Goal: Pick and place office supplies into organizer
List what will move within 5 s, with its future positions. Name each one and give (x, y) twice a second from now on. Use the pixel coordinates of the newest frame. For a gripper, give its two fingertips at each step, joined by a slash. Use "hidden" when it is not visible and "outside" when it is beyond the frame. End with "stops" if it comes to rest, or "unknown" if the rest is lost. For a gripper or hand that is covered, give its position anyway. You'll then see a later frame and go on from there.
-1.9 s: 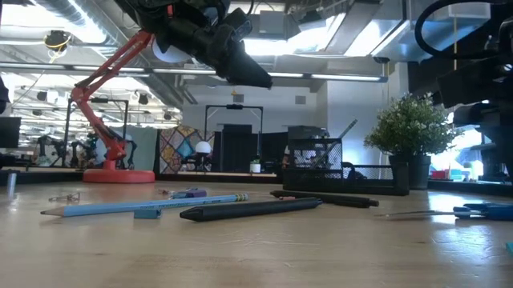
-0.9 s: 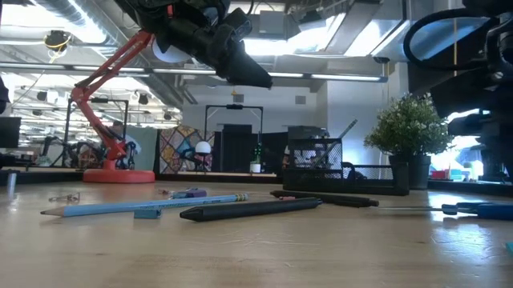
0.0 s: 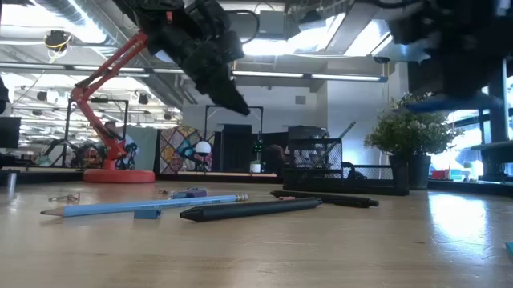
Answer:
blue-handled scissors: (437, 104) (354, 95) (357, 102) (351, 120) (344, 132) (341, 134) (339, 136) (333, 137) stops
robot's left gripper: (248, 116)/(246, 111) (240, 124)/(237, 120) stops
robot's right gripper: (461, 102)/(452, 98) (378, 91)/(374, 87) (377, 96)/(372, 92) (374, 109)/(368, 106) (366, 116)/(360, 113) (361, 114)/(355, 111) (359, 112)/(350, 107) (360, 111)/(350, 106) (349, 82)/(345, 78) (350, 85)/(350, 86) (377, 143)/(374, 142)

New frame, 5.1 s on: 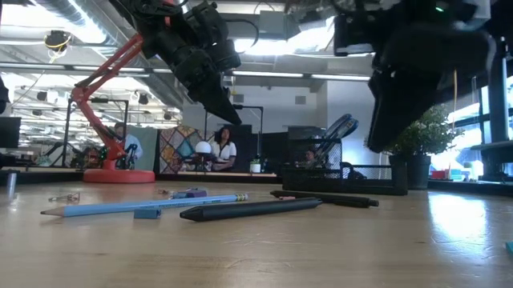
black pen: (325, 198) (325, 198) (325, 198) (325, 198) (324, 198) (319, 198) (303, 197) (307, 195) (319, 137) (328, 97) (329, 101)
robot's left gripper: (240, 124)/(237, 120) (240, 124)/(237, 120) (240, 124)/(237, 120) (240, 124)/(237, 120) (240, 124)/(237, 120) (240, 124)/(237, 120) (240, 124)/(238, 120) (240, 124)/(238, 120) (240, 124)/(237, 120) (234, 129)/(231, 125) (231, 131)/(227, 127)
robot's right gripper: (374, 148)/(372, 145) (375, 163)/(374, 161) (383, 190)/(381, 189) (381, 194)/(379, 190) (356, 212)/(360, 207) (353, 222)/(357, 218) (341, 217)/(344, 214) (342, 204)/(344, 201) (359, 132)/(359, 130) (362, 65)/(360, 62) (360, 85)/(357, 82)

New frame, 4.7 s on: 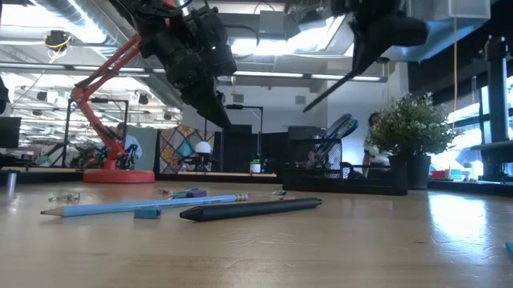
black pen: (331, 90) (327, 109) (322, 129) (317, 147) stops
robot's left gripper: (231, 131)/(228, 127) (231, 131)/(227, 127) (231, 131)/(227, 127) (231, 131)/(227, 127) (231, 131)/(227, 127) (231, 131)/(227, 127) (231, 131)/(227, 127) (233, 129)/(230, 125) (237, 124)/(232, 119) (248, 114)/(243, 108) (279, 61)/(269, 54)
robot's right gripper: (361, 72)/(358, 70) (354, 91)/(352, 89) (343, 106)/(340, 105) (334, 119)/(332, 117) (336, 120)/(332, 117) (340, 95)/(336, 90) (355, 54)/(351, 57) (390, 37)/(375, 44) (387, 108)/(372, 110) (399, 104)/(385, 106) (400, 103)/(387, 106)

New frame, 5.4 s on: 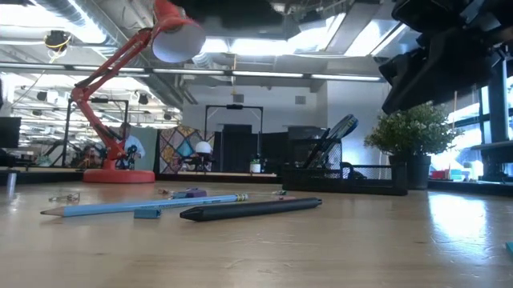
blue sticky note pad: (510, 248) (510, 248) (510, 248) (500, 241) (452, 217) (385, 202) (351, 197) stops
robot's left gripper: (283, 16)/(273, 6) outside outside outside (274, 9)/outside (257, 81)/(250, 82) (260, 97)/(254, 102) (266, 100)/(260, 106) (312, 113)/(312, 116) (340, 151)/(344, 152) (346, 182)/(351, 184)
robot's right gripper: (400, 102)/(387, 106) (471, 16)/(438, 38) outside outside (467, 218)/(441, 210) (389, 204)/(374, 200) (355, 197)/(345, 194) (354, 141)/(345, 142) (381, 86)/(370, 91) (391, 121)/(381, 124) (393, 122)/(383, 126)

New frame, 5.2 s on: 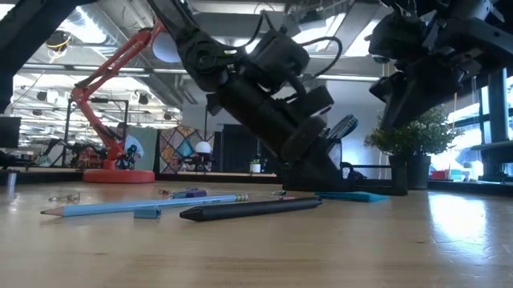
robot's left gripper: (341, 189)/(346, 190) (340, 204)/(343, 205) (339, 206)/(341, 207) (338, 209)/(340, 209) (338, 209)/(339, 209) (337, 211)/(338, 211) stops
robot's right gripper: (396, 124)/(386, 128) (404, 127)/(391, 129) (400, 151)/(387, 148) (391, 183)/(379, 174) (398, 205)/(384, 194) (371, 203)/(361, 191) (354, 196)/(348, 185) (346, 187)/(341, 176) (353, 194)/(347, 184) (364, 212)/(358, 200) (373, 209)/(364, 197)

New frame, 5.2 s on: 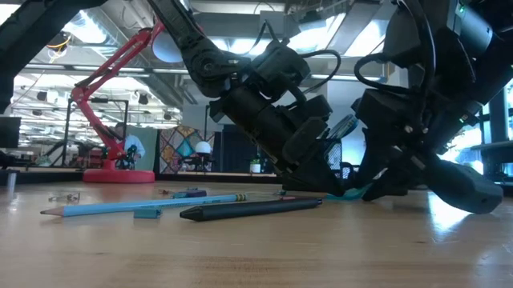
blue sticky note pad: (353, 193) (355, 191) (361, 190) (367, 171) (374, 153) (375, 147) (370, 160) (374, 170) stops
robot's left gripper: (334, 213)/(334, 213) (334, 213)/(334, 214) (313, 164)/(314, 163) (273, 111)/(273, 110) (257, 119)/(257, 118) (260, 116)/(260, 114) stops
robot's right gripper: (374, 209)/(365, 197) (373, 205)/(372, 205) (371, 187)/(371, 187) (382, 120)/(382, 120) (393, 122)/(393, 121) (383, 144)/(382, 143) (376, 159)/(376, 159) (380, 166)/(379, 164) (381, 169)/(380, 167) (382, 171)/(377, 162) (380, 157)/(374, 147)

